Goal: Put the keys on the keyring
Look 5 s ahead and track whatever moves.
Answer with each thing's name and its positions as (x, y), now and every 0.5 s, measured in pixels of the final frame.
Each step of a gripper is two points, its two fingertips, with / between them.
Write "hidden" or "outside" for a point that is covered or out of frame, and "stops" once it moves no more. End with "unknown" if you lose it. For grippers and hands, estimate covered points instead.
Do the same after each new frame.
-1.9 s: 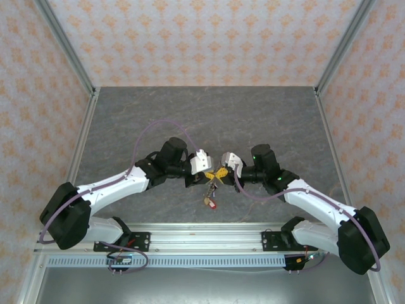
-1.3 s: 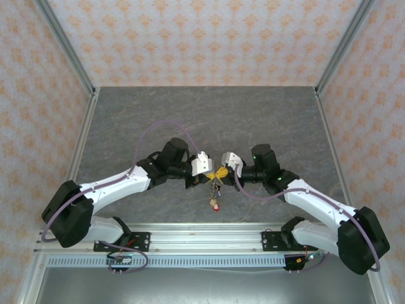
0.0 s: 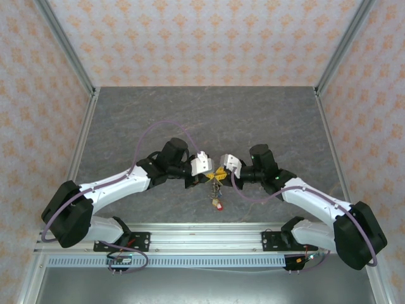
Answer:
key with red tag: hidden hidden hidden (278, 187) (278, 187) (278, 187) (278, 188) (271, 187) (267, 184) stops
robot's right gripper: (216, 177)/(217, 173) (216, 176)/(216, 176) (216, 176)/(216, 175) (237, 153)/(242, 151) (277, 170)/(283, 175) (280, 177)/(287, 182) (276, 181)/(282, 187) (266, 182)/(272, 188) (269, 174)/(276, 180) (273, 170)/(281, 176) (269, 174)/(275, 177)

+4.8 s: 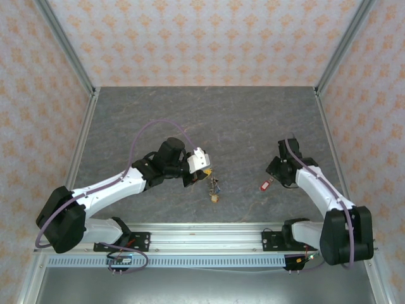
robot's right gripper: (272, 170)/(278, 175) (268, 178)/(272, 180) (269, 179)/(272, 180) stops

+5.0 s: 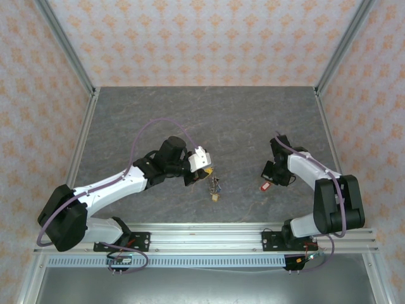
key with red tag: (267, 184) (261, 179) (256, 174) hidden (224, 177) (222, 177) stops
robot's right gripper: (270, 181)/(270, 181) (262, 160)/(262, 160) (248, 158)/(248, 158) (235, 165)/(235, 165) (227, 172)/(227, 172) (222, 171)/(222, 171) (219, 171)/(219, 171) (218, 169)/(218, 169) (219, 168)/(219, 168) (220, 165)/(220, 165) (222, 164)/(222, 164)

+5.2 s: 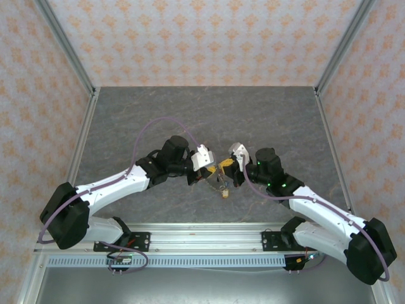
robot's right gripper: (222, 164)/(222, 164) (227, 169)/(230, 166) (223, 176)/(225, 170) (220, 174)/(221, 170) (220, 174)/(220, 173) (221, 173)/(221, 173) (222, 173)/(222, 173) (224, 177)/(225, 172) (224, 173)/(225, 170) stops

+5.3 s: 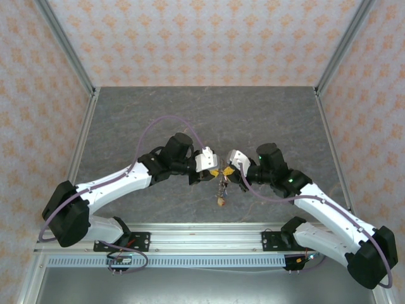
robot's right gripper: (225, 172)/(225, 172) (224, 172)/(224, 172) (223, 170)/(223, 170) (224, 174)/(225, 171) (224, 174)/(225, 170) (229, 177)/(230, 174) (224, 176)/(225, 174) (225, 175)/(225, 175) (226, 174)/(226, 174) (228, 175)/(230, 173) (230, 174)/(233, 170)

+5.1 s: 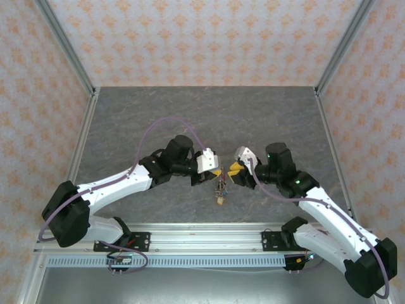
robot's right gripper: (229, 173)/(231, 169) (224, 173)/(225, 167) (226, 173)/(227, 167) (223, 173)/(224, 170) (222, 174)/(223, 171) (224, 174)/(224, 174) stops

